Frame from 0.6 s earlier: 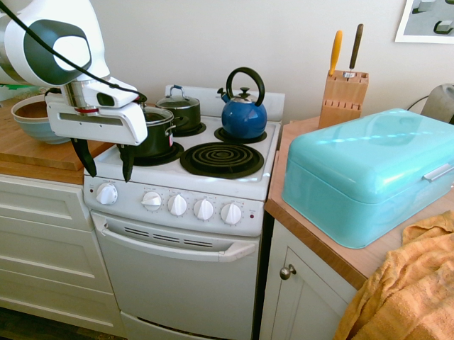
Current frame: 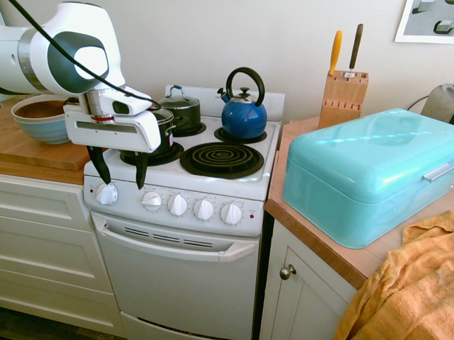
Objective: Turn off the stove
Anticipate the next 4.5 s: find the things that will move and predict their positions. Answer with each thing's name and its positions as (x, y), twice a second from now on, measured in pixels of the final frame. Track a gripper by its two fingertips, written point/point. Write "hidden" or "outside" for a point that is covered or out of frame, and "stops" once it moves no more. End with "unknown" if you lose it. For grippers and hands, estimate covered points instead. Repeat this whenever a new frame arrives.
robot gripper: (108, 183)/(140, 188) (117, 187)/(147, 191) (125, 191)/(153, 194) (134, 193)/(149, 195) (143, 194)/(145, 195) (151, 194)/(152, 194) (155, 199)/(156, 199) (155, 203)/(156, 203) (155, 210)/(157, 210) (155, 216)/(156, 216)

